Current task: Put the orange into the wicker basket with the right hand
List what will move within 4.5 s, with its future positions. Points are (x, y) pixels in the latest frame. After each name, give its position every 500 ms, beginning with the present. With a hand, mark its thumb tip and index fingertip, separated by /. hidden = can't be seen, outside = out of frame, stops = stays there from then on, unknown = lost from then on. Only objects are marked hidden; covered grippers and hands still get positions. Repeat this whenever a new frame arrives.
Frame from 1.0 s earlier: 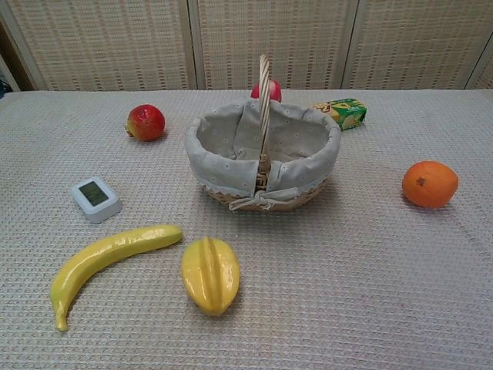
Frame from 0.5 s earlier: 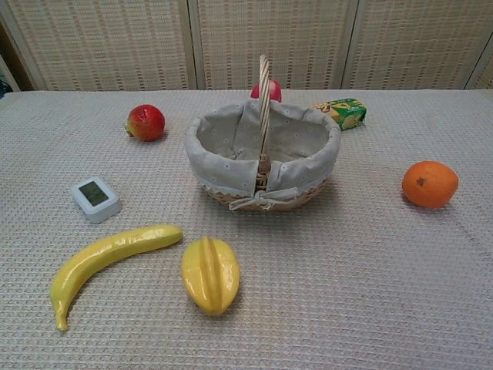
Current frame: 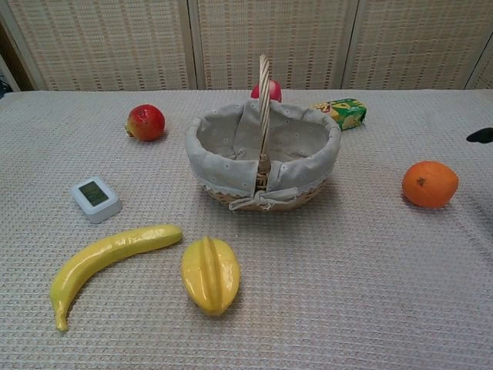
orange: (430, 184) (430, 184) (430, 184) (414, 157) (357, 78) (327, 106) (331, 123) (331, 114) (309, 112) (292, 153)
right robot hand: (491, 207)/(467, 139) (411, 210)/(398, 144) (414, 215)/(404, 156) (389, 172)/(386, 143) (326, 91)/(326, 65) (299, 122)/(299, 94) (306, 141)/(306, 110) (303, 131)/(303, 102) (280, 128)/(282, 97) (266, 108)/(279, 41)

